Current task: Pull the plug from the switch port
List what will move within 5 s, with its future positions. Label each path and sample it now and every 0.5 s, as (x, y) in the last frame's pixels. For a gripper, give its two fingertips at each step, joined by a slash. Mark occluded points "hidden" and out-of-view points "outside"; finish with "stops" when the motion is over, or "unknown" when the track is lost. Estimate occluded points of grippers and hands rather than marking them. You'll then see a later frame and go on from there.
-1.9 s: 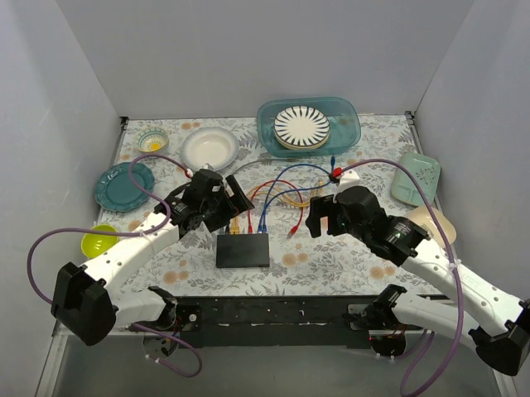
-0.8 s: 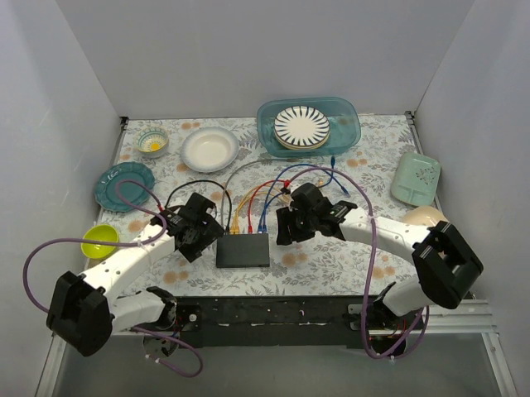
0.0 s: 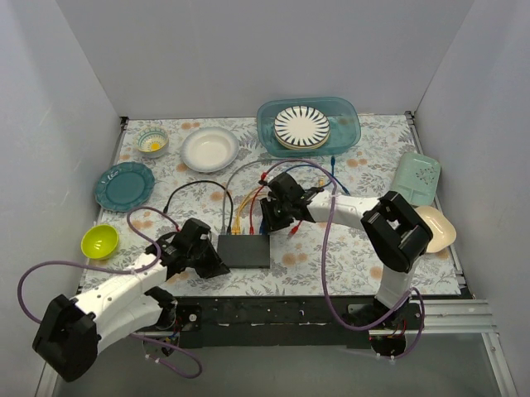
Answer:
black network switch: (243, 251) (248, 240) (252, 230) (252, 228) (250, 233) (248, 235) (247, 234) (247, 234) (247, 224) (245, 198) (253, 184)
grey cable: (252, 174) (274, 170) (291, 168) (291, 169) (305, 178) (314, 187) (314, 194) (313, 201) (307, 225) (293, 263) (283, 272)
black cable: (205, 195) (227, 183) (242, 174) (243, 173) (256, 174) (269, 175) (272, 177) (273, 179) (289, 202) (298, 233) (297, 243)
yellow cable: (272, 198) (290, 196) (301, 194) (301, 194) (308, 207) (317, 221) (318, 223) (316, 223) (301, 241) (265, 262) (230, 249)
yellow cable: (269, 199) (288, 198) (301, 197) (301, 197) (307, 210) (315, 223) (316, 225) (315, 226) (299, 242) (262, 261) (230, 246)
red cable: (278, 199) (294, 198) (304, 198) (304, 200) (310, 217) (314, 229) (315, 229) (315, 227) (297, 241) (262, 256) (234, 241)
blue cable: (297, 180) (317, 188) (330, 194) (330, 194) (334, 217) (338, 238) (338, 239) (338, 236) (324, 245) (296, 253) (263, 261)
blue cable: (297, 192) (316, 195) (328, 196) (328, 196) (331, 213) (333, 233) (333, 237) (332, 237) (309, 260) (266, 277) (219, 264)
robot's left gripper: (227, 271)/(229, 270) (231, 272)/(232, 271) (237, 240)/(238, 239) (227, 251)/(228, 249) (231, 253)/(237, 249) (220, 238)/(226, 234) (243, 241)/(248, 238) (255, 275)/(260, 273) (250, 262)/(255, 258) (235, 236)/(240, 232) (228, 214)/(234, 209)
robot's right gripper: (264, 231)/(268, 230) (270, 257)/(271, 257) (267, 250)/(270, 248) (275, 208)/(276, 207) (272, 233)/(273, 233) (263, 235)/(265, 234) (269, 180)/(271, 180) (278, 197)/(279, 197) (290, 228)/(291, 228) (274, 231)/(275, 231) (273, 235)/(276, 234)

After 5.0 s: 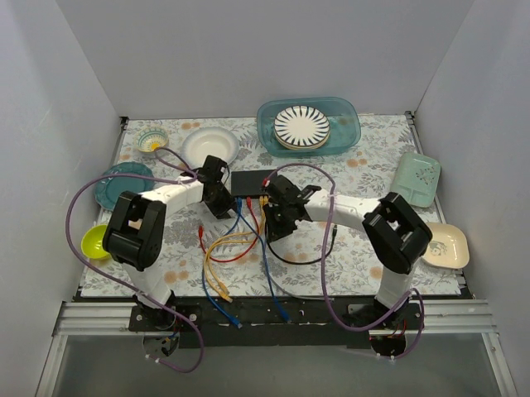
black network switch: (253, 184) (253, 184) (253, 186) (252, 192) (251, 194) (251, 194) (255, 197) (266, 203) (273, 207) (273, 207) (266, 206)
grey cable: (283, 272) (283, 272) (282, 273) (281, 277) (281, 279) (281, 279) (283, 281) (290, 288) stops
black cable: (296, 243) (297, 240) (295, 242) (288, 251) (286, 256) (286, 256) (288, 259) (298, 267) (306, 274) stops
yellow cable: (230, 249) (230, 249) (228, 250) (218, 253) (214, 255) (214, 255) (217, 256) (225, 260) (229, 262) stops
yellow cable: (230, 246) (230, 246) (228, 247) (220, 253) (216, 256) (216, 256) (219, 257) (226, 260) stops
red cable: (234, 241) (234, 241) (232, 242) (225, 247) (221, 249) (221, 249) (224, 250) (230, 254) (234, 256) stops
blue cable: (263, 261) (263, 261) (259, 264) (245, 274) (238, 279) (238, 279) (239, 280) (240, 282) stops
blue cable: (219, 264) (219, 264) (216, 264) (208, 266) (204, 267) (204, 267) (205, 268) (208, 269) stops
robot's left gripper: (229, 216)/(235, 211) (218, 204)/(226, 197) (223, 225)/(230, 219) (221, 220)/(228, 214) (221, 183)/(242, 165) (225, 177)/(246, 162) (230, 184)/(244, 173) (243, 214)/(258, 207) (227, 192)/(246, 180) (230, 191)/(234, 188) (240, 208)/(241, 207)
robot's right gripper: (270, 239)/(272, 238) (264, 194)/(265, 194) (271, 230)/(273, 230) (260, 254)/(262, 254) (277, 219)/(295, 218) (282, 219)/(297, 219) (294, 226)/(307, 226) (300, 236)/(313, 236) (305, 235)/(310, 236) (309, 218)/(309, 218) (292, 205)/(292, 205)

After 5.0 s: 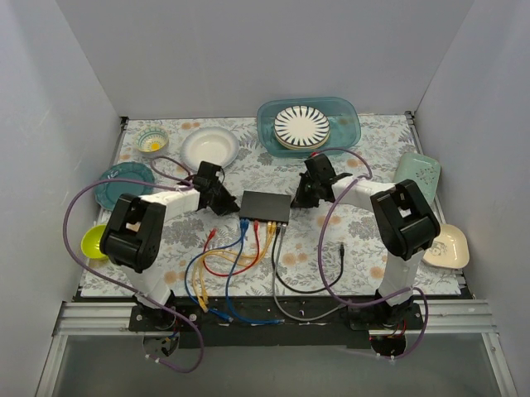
black network switch: (265, 206) (251, 209) (250, 209) (248, 206) stops
black cable: (305, 271) (296, 270) (295, 270) (294, 266) stops
yellow cable: (228, 263) (218, 265) stops
red cable: (233, 258) (220, 264) (220, 263) (219, 261) stops
robot's left gripper: (239, 209)/(240, 208) (225, 206)/(230, 201) (244, 195)/(252, 188) (247, 205)/(253, 200) (249, 207)/(254, 203) (247, 198)/(254, 192) (250, 198)/(256, 192) (251, 199)/(257, 194) (252, 200)/(257, 195) stops
robot's right gripper: (291, 205)/(291, 205) (285, 210)/(292, 211) (282, 227)/(293, 230) (265, 226)/(272, 229) (266, 213)/(273, 216) (269, 211)/(275, 214) (266, 216)/(271, 219) (266, 216)/(269, 218) (268, 216)/(270, 219) stops

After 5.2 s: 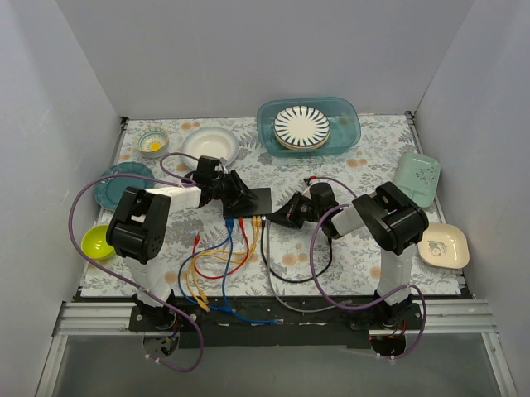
grey cable: (289, 285) (292, 289) (308, 285) (306, 282) (306, 282) (306, 282) (306, 282) (313, 279) stops
black cable: (294, 262) (294, 262) (294, 262) (294, 262) (294, 262) (295, 264) (299, 272) (309, 283) stops
robot's right gripper: (270, 218)/(270, 218) (272, 225)/(272, 225) (303, 216)/(304, 217) (269, 214)/(276, 215) (261, 216)/(267, 218) (261, 215)/(264, 216) (271, 226)/(272, 226) (282, 232)/(290, 233) (256, 217)/(261, 219) (252, 215)/(257, 218) (255, 211)/(258, 215)

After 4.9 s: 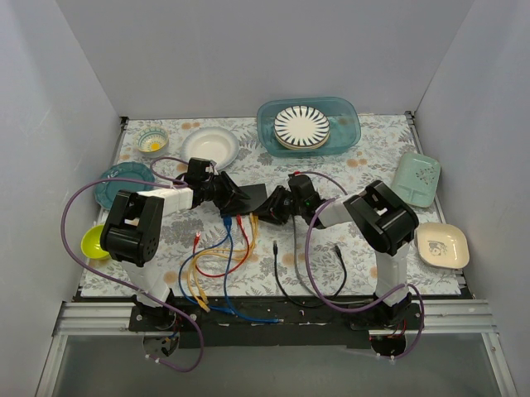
yellow cable: (217, 261) (217, 260) (220, 261) (226, 263) (229, 264) (229, 264) (229, 264) (229, 264) (229, 264) (229, 264) (238, 262)
yellow cable: (219, 260) (219, 259) (220, 259) (223, 258) (224, 258) (224, 258) (224, 258) (224, 258) (223, 258) (226, 261) (242, 263)
red cable: (221, 257) (221, 256) (222, 256) (224, 256) (225, 256) (225, 256) (225, 256) (225, 256) (225, 256) (226, 255) (232, 257)
robot's right gripper: (255, 211)/(258, 215) (255, 211)/(257, 213) (255, 213)/(256, 214) (265, 230)/(265, 230) (276, 215)/(285, 216) (250, 217)/(257, 220) (248, 212)/(253, 216) (250, 211)/(252, 214) (250, 211)/(251, 213) (254, 224)/(255, 224) (291, 223)/(295, 225)

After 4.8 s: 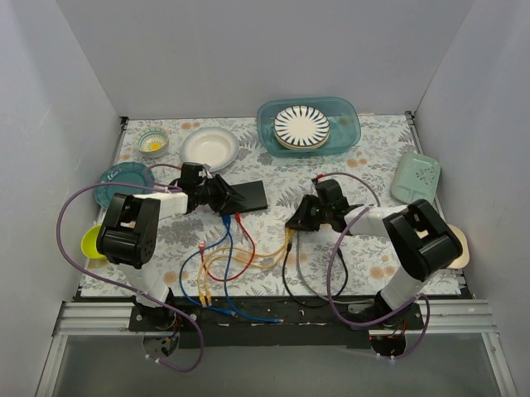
yellow cable: (240, 263) (244, 264) (244, 264) (244, 264) (244, 264) (244, 264) (244, 264) (244, 264) (251, 262) stops
red cable: (232, 257) (234, 257) (234, 257) (234, 257) (234, 256) (234, 255) (235, 256) (237, 263) (256, 259) (261, 257) (261, 257)
robot's left gripper: (240, 205)/(244, 199) (233, 200)/(238, 193) (227, 201)/(233, 194) (227, 202)/(233, 194) (227, 205)/(232, 198) (227, 206)/(232, 199) (228, 207)/(233, 200) (230, 207)/(234, 199) (225, 206)/(230, 197) (215, 211)/(220, 203) (216, 225)/(220, 218)
robot's right gripper: (286, 225)/(287, 225) (261, 194)/(268, 195) (244, 216)/(250, 218) (235, 215)/(241, 219) (235, 209)/(240, 213) (238, 209)/(239, 210) (238, 210)/(239, 211) (248, 225)/(249, 226) (293, 219)/(301, 219) (259, 163)/(259, 163) (254, 175)/(254, 175)

